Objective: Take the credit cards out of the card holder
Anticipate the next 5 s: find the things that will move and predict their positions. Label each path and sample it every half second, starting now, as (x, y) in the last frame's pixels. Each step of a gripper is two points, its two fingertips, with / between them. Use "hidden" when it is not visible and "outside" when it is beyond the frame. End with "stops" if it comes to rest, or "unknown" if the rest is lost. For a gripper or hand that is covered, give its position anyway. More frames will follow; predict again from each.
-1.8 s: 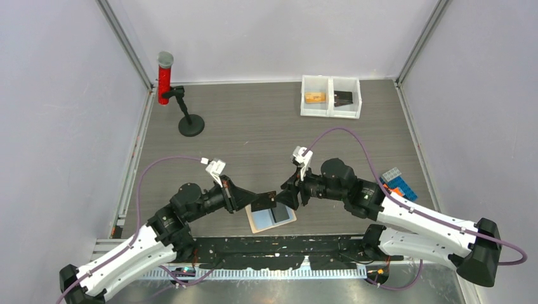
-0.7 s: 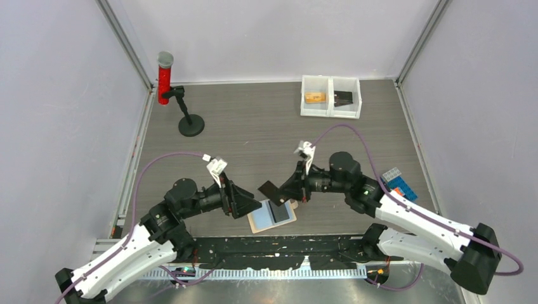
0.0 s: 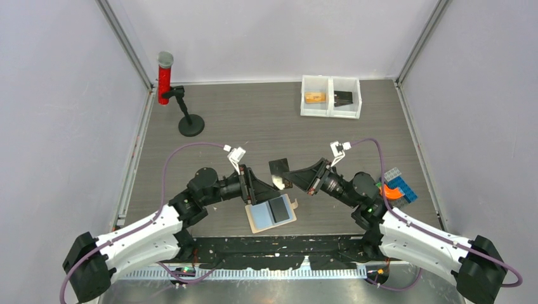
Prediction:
black credit card: (281, 174) (281, 183) (279, 194) (274, 207) (275, 201) (286, 162) (311, 105) (334, 87) (344, 86) (343, 87) (342, 92)
robot's left gripper: (274, 189)/(279, 192) (281, 188)/(282, 188) (275, 203)/(275, 203) (272, 211)/(272, 211) (273, 213)/(273, 213) (258, 198)/(272, 207) (232, 184)/(253, 194) (223, 181)/(245, 192) (220, 180)/(243, 192) (217, 177)/(240, 190) (216, 176)/(239, 190)
robot's right gripper: (284, 173)/(284, 173) (286, 181)/(286, 181) (290, 182)/(293, 176) (283, 196)/(284, 190) (282, 194)/(282, 194) (291, 153)/(292, 153) (331, 96)/(331, 96) (353, 74)/(353, 74) (349, 85)/(349, 86) (353, 80)/(353, 80) (347, 82)/(348, 84)

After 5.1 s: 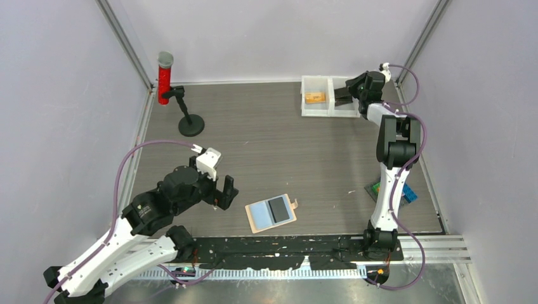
robot's left gripper: (216, 177)/(238, 190) (218, 182)/(241, 190) (223, 195)/(244, 199) (230, 198)/(246, 199) (247, 201)/(259, 201) (257, 201)/(266, 201) (259, 206)/(267, 205) (265, 207)/(272, 206) stops
robot's right gripper: (347, 82)/(348, 84) (341, 85)/(344, 87) (310, 111)/(314, 112) (286, 186)/(291, 184) (276, 200)/(282, 198) (281, 206)/(286, 204) (283, 208)/(286, 207) stops

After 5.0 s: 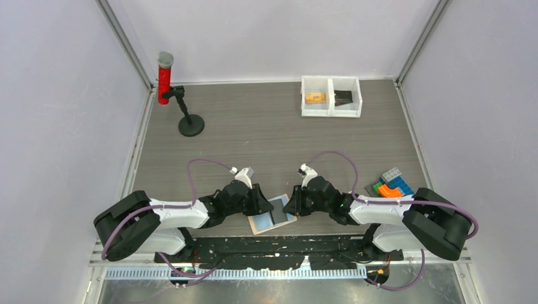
black credit card: (278, 211) (278, 212) (279, 212) (278, 213) (275, 214) (275, 214) (269, 212) (260, 210) (258, 198) (260, 192) (263, 188)
robot's left gripper: (267, 207)/(273, 206) (268, 207)/(271, 207) (272, 206)/(272, 206) (268, 208)/(268, 208) (265, 208)/(265, 208) (267, 208)/(268, 208) (261, 205)/(261, 205) (254, 203)/(254, 203) (249, 194)/(249, 193) (251, 189)/(251, 189) (250, 189)/(251, 188)
robot's right gripper: (284, 210)/(286, 209) (284, 210)/(286, 210) (286, 213)/(288, 212) (288, 214)/(290, 213) (289, 213)/(292, 212) (280, 210)/(282, 210) (282, 210)/(284, 209) (284, 205)/(287, 204) (273, 200)/(277, 191) (265, 214)/(268, 199) (268, 197)/(268, 196)

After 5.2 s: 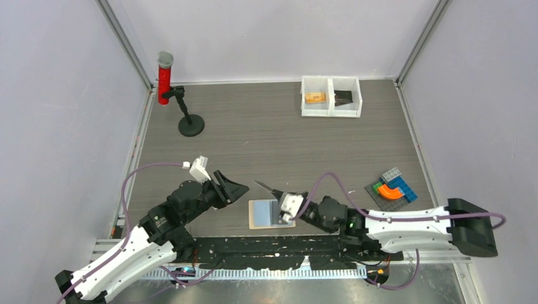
black credit card: (264, 186) (268, 189) (268, 201) (270, 199) (270, 195) (271, 184) (291, 157) (317, 124) (344, 90) stops
robot's left gripper: (240, 190)/(247, 187) (240, 188)/(251, 190) (257, 195)/(260, 198) (262, 198)/(263, 198) (262, 194)/(262, 194) (260, 189)/(261, 190) (242, 187)/(258, 194) (223, 186)/(242, 196) (221, 188)/(241, 199) (221, 182)/(242, 194) (224, 179)/(246, 191)
robot's right gripper: (273, 190)/(273, 190) (275, 189)/(275, 188) (276, 201)/(276, 200) (279, 197)/(280, 192) (281, 191)/(282, 187) (281, 188)/(281, 188) (295, 149)/(295, 149) (337, 103)/(337, 103) (351, 88)/(351, 88) (344, 94)/(345, 94) (340, 93)/(341, 94)

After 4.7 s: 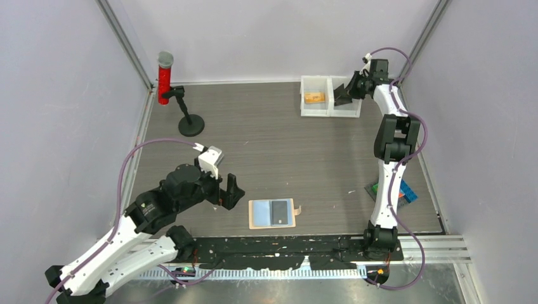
robot's left gripper: (223, 180)/(245, 191) (225, 176)/(247, 188) (222, 175)/(245, 187) (217, 180)/(240, 188) (222, 192)/(244, 197) (235, 197)/(253, 200) (247, 197)/(261, 199) (255, 205)/(267, 206) (254, 210)/(261, 210) (252, 216)/(256, 216) (254, 216)/(255, 216)
robot's right gripper: (341, 95)/(341, 95) (341, 93)/(343, 94) (344, 89)/(350, 91) (337, 90)/(345, 93) (298, 139)/(306, 138) (280, 177)/(287, 175) (284, 191)/(290, 190) (282, 201)/(288, 199) (284, 210)/(291, 208) stops

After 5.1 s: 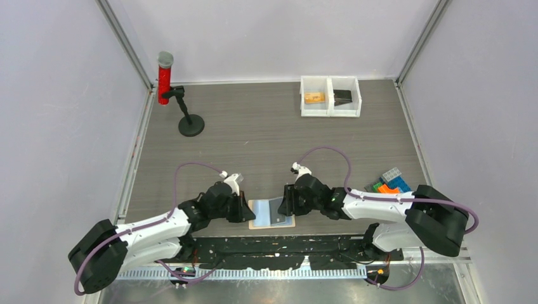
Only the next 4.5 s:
dark credit card: (277, 211) (278, 212) (274, 211) (267, 213) stops
robot's right gripper: (279, 211)/(287, 210) (275, 211)/(283, 211) (272, 213)/(278, 212) (264, 214)/(270, 213) (266, 212)/(271, 210) (270, 208)/(275, 207) (270, 210)/(275, 209) (269, 211)/(273, 210) (269, 210)/(269, 210) (274, 205)/(274, 205)

